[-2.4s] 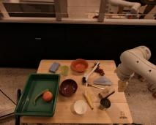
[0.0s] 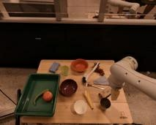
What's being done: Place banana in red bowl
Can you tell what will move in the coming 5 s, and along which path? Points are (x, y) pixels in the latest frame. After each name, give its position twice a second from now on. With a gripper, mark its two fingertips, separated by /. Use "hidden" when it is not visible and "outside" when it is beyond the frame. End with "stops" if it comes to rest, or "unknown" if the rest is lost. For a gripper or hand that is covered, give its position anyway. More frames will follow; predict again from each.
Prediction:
robot's right gripper: (113, 98)/(109, 80) (110, 101)/(106, 83) (107, 103)/(104, 85) (105, 104)/(102, 86) (97, 101)/(96, 83) (93, 99)/(96, 83) (89, 98)/(93, 83) (87, 98)/(93, 83) (86, 99)/(93, 85) (85, 101)/(92, 87) (85, 103)/(92, 89)

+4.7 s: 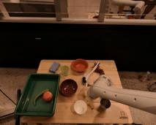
yellow banana: (89, 100) (89, 100) (89, 99) (90, 96) (91, 92) (92, 87) (93, 84) (91, 82) (90, 81) (89, 79) (88, 77)
robot's right gripper: (85, 102)/(92, 88) (86, 103)/(91, 90) (88, 99)/(90, 94) (92, 95)/(92, 94) (94, 91)/(94, 90) (96, 87)/(96, 85) (95, 83)/(96, 82) (95, 79)/(95, 79) (94, 76)/(94, 75) (93, 73)/(93, 72) (91, 71)/(91, 70)

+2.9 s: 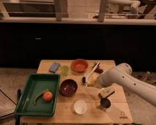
yellow banana: (93, 84) (92, 83) (90, 81) (89, 79) (88, 78) (87, 76) (86, 74) (84, 73) (83, 71) (82, 69) (81, 68)
robot's right gripper: (95, 83)/(96, 82) (95, 80)/(95, 79) (94, 77)/(94, 76) (93, 74)/(93, 73) (92, 71)/(92, 71) (91, 70)/(91, 69) (89, 68)/(89, 67) (86, 67)/(87, 67) (84, 67)/(84, 67) stops

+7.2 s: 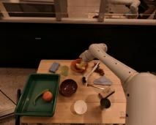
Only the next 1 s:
robot's right gripper: (80, 68)/(81, 55) (81, 67)/(82, 54) (83, 66)/(85, 52)

